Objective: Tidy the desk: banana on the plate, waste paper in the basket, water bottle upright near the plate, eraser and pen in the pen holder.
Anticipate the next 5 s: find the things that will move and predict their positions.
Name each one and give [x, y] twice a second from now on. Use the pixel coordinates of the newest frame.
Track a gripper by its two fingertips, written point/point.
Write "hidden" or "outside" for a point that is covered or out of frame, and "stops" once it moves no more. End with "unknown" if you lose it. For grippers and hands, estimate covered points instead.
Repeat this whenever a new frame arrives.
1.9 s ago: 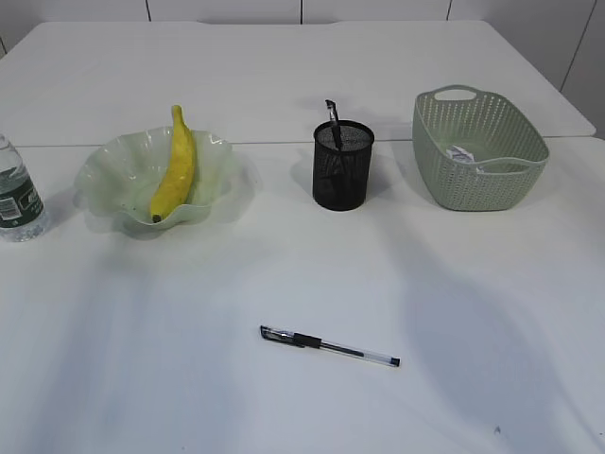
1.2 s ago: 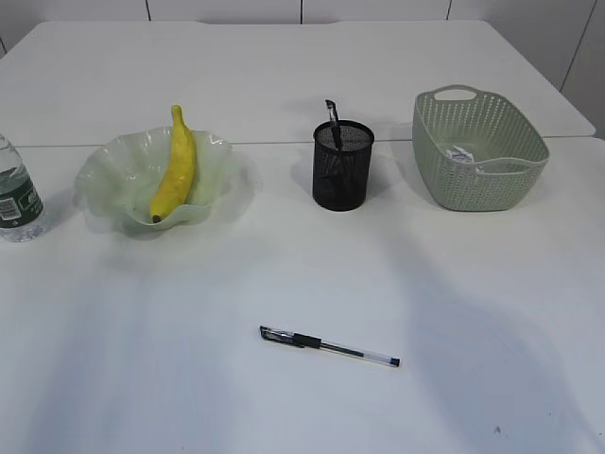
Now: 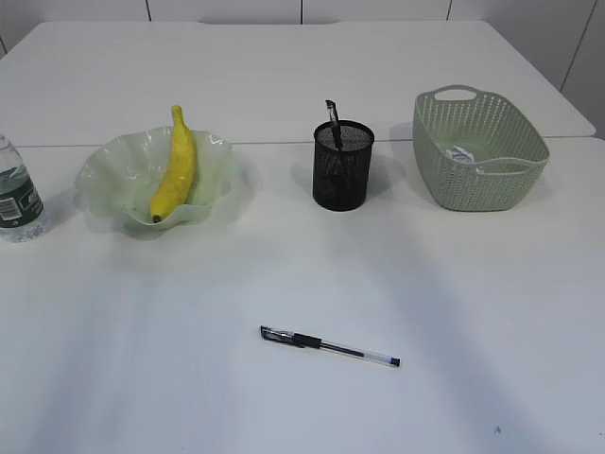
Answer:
robot's right gripper: outside outside outside [537, 39]/[555, 31] [512, 47]/[528, 36] [488, 85]/[501, 73] [456, 142]/[466, 130] [439, 161]/[448, 149] [418, 187]/[424, 173] [377, 221]/[381, 207] [359, 219]/[364, 206]

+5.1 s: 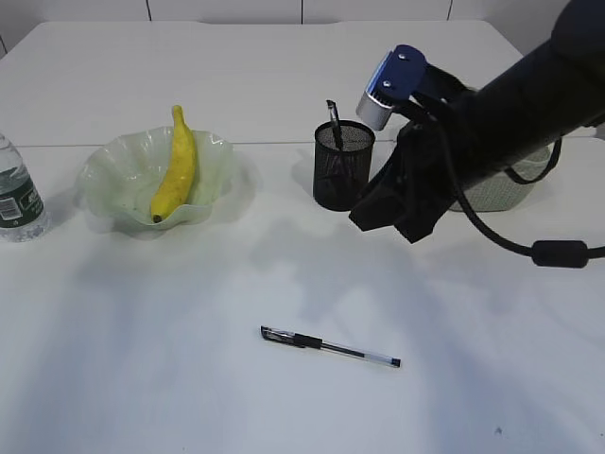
robot's right gripper: [358, 220]/[363, 207] [331, 273]/[335, 260] [321, 301]/[327, 288] [312, 328]/[317, 314] [301, 346]/[306, 332] [301, 325]/[306, 311] [304, 331]/[309, 317] [308, 346]/[313, 332] [310, 347]/[314, 333] [316, 349]/[319, 334] [317, 349]/[320, 335]

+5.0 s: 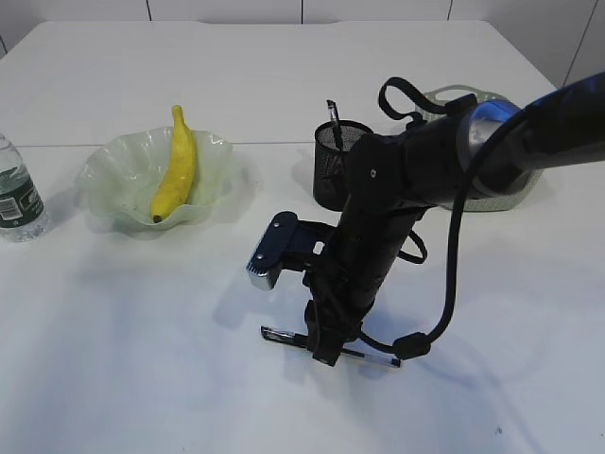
black gel pen with clear barrel: [330, 347] [330, 347] [331, 348] [322, 354] [274, 295] [243, 232] [231, 158] [249, 106] [270, 68] [290, 31] [322, 33]
robot's right gripper: [317, 349]/[320, 335] [328, 356]/[330, 341] [331, 352]/[331, 347] [321, 357]/[322, 353] [276, 301]/[278, 298] [244, 239]/[246, 236] [232, 162]/[234, 160] [251, 100]/[254, 98] [259, 45]/[263, 44] [279, 13]/[283, 12] [320, 20]/[323, 19]

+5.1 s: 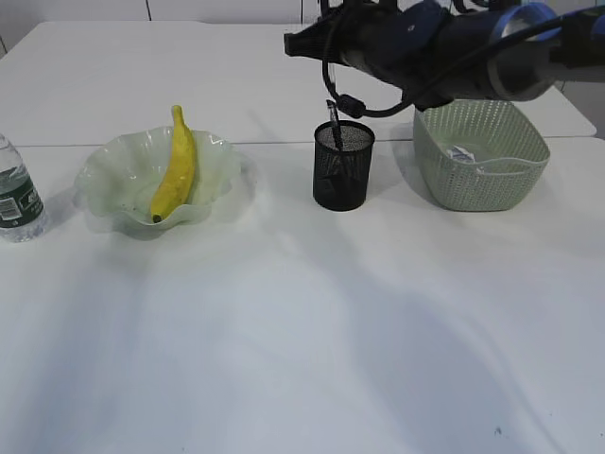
black gel pen with clear barrel: [328, 37] [337, 63] [335, 81] [341, 93] [348, 105] [351, 113] [350, 115] [350, 115] [352, 116] [351, 125] [352, 149]
robot's right gripper: [325, 28]/[328, 28] [336, 59]/[340, 58] [333, 76]/[337, 76] [333, 91]/[336, 90] [347, 96]/[351, 95] [350, 108]/[353, 108] [350, 109]/[354, 108] [350, 109]/[354, 109] [351, 110]/[356, 110] [348, 116]/[357, 115] [346, 117]/[362, 115]

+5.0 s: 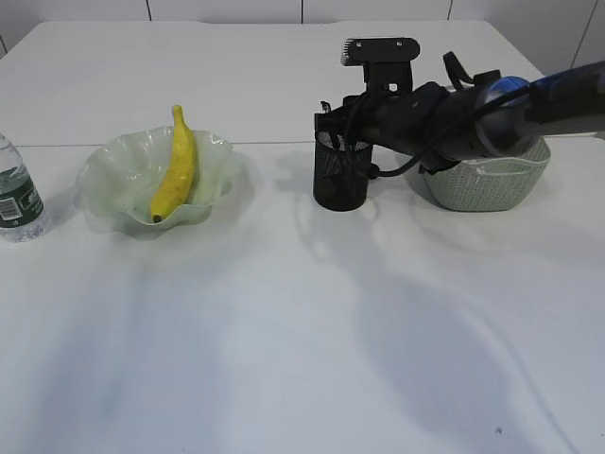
robot's right gripper: [346, 117]/[362, 116] [349, 78]/[366, 77] [362, 11]/[381, 9] outside outside outside outside outside outside outside outside

